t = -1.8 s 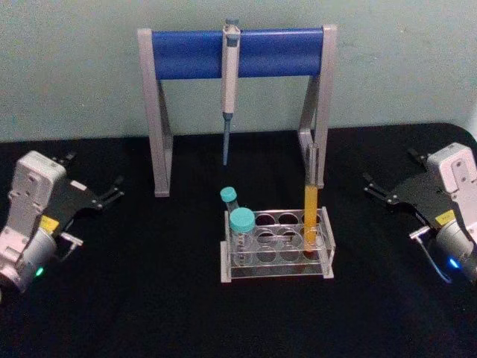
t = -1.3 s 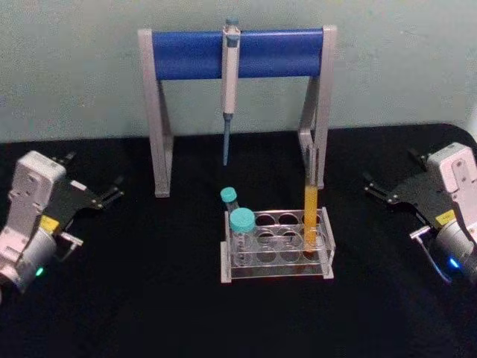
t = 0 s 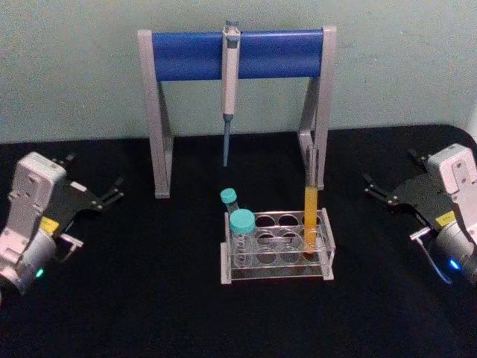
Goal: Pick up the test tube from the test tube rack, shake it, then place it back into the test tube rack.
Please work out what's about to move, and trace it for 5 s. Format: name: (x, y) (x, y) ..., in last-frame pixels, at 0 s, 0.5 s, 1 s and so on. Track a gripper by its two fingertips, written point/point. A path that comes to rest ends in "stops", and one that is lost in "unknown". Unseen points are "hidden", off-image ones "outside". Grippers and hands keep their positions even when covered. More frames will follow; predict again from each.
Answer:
robot's right gripper: (371, 182)/(413, 158) (371, 182)/(413, 158) (371, 182)/(413, 158) (365, 189)/(407, 165) (339, 207)/(376, 183) (315, 210)/(349, 188) (304, 200)/(336, 178) (293, 203)/(324, 181) (293, 204)/(324, 183) (296, 201)/(319, 184) (304, 196)/(313, 190)

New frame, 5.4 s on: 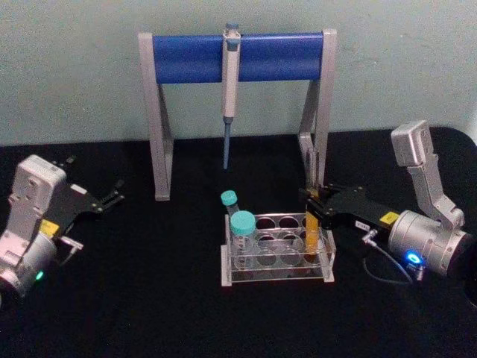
glass test tube with orange liquid: (312, 202) (313, 196) (318, 189) (321, 175) (319, 161) (317, 148) (314, 138) (311, 140) (308, 142) (304, 145) (294, 151)
robot's right gripper: (305, 195)/(313, 190) (304, 192)/(311, 186) (311, 186)/(319, 179) (314, 167)/(323, 160) (304, 143)/(312, 135) (289, 135)/(298, 128) (312, 140)/(321, 134) (290, 170)/(298, 162) (284, 145)/(293, 139) (304, 144)/(312, 138) (309, 171)/(318, 164)

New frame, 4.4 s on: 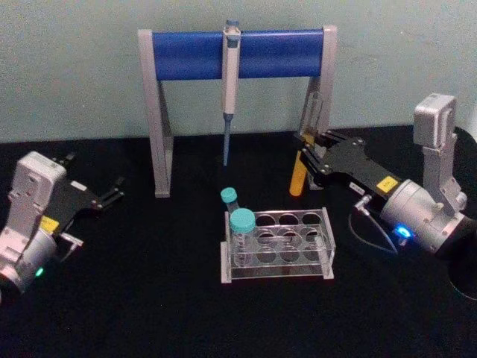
glass test tube with orange liquid: (306, 144) (296, 150) (287, 156) (294, 152) (309, 151) (318, 163) (291, 157) (308, 140) (308, 140) (306, 140) (304, 141)
robot's right gripper: (299, 143)/(307, 137) (315, 165)/(324, 159) (276, 167)/(284, 160) (292, 141)/(300, 135) (303, 142)/(311, 137) (310, 162)/(319, 156) (276, 154)/(285, 147) (301, 139)/(309, 134) (302, 140)/(311, 134) (299, 139)/(307, 134) (297, 140)/(305, 135)

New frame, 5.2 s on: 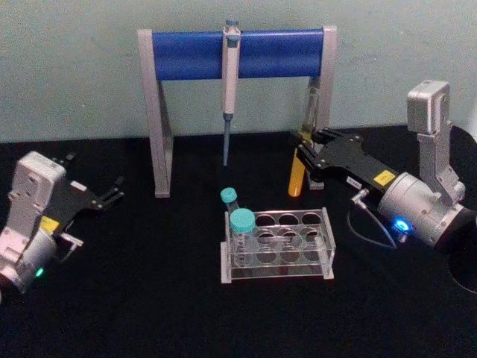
glass test tube with orange liquid: (304, 142) (302, 144) (306, 153) (313, 165) (317, 172) (316, 178) (315, 187) (315, 196) (313, 199) (310, 200) (307, 201)
robot's right gripper: (296, 141)/(305, 135) (293, 141)/(301, 135) (296, 147)/(305, 141) (307, 161)/(316, 155) (310, 168)/(319, 162) (310, 175)/(318, 168) (308, 185)/(316, 180) (309, 194)/(317, 189) (309, 201)/(317, 195) (309, 201)/(317, 195) (300, 206)/(323, 190)

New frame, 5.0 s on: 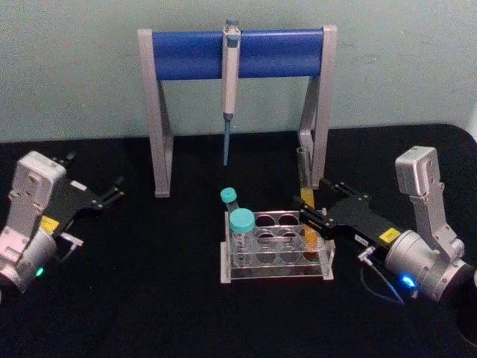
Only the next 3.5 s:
robot's right gripper: (300, 206)/(323, 190) (295, 210)/(330, 187) (316, 217)/(353, 192) (353, 212)/(397, 195) (350, 220)/(393, 204) stops

